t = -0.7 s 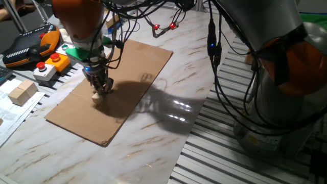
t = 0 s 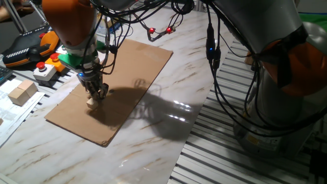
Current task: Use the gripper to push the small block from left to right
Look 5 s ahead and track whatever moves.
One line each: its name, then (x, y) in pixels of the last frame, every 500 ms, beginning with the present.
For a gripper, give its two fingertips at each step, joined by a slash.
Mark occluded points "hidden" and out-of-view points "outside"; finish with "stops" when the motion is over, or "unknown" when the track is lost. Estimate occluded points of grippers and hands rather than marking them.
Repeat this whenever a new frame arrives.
light wooden cube: (92, 104) (90, 106) (88, 108) (86, 111) (86, 112) (85, 113) (83, 114) stops
brown wooden cube: (99, 96) (96, 98) (95, 100) (93, 103) (93, 103) (92, 104) stops
gripper: (95, 95)/(100, 99) (92, 97)/(98, 100) (90, 100)/(96, 103) (90, 102)/(95, 105) (89, 103)/(95, 106) (88, 104)/(94, 107) (87, 105)/(93, 108) (86, 107)/(91, 109) (86, 106)/(91, 109) (88, 103)/(94, 106) (88, 103)/(95, 106)

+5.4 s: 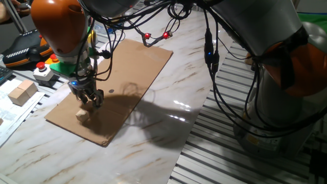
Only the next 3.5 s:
gripper: (86, 101)/(97, 106) (84, 93)/(97, 97) (86, 81)/(99, 83) (95, 70)/(99, 70) (103, 66)/(103, 66) (106, 63)/(106, 63) stops

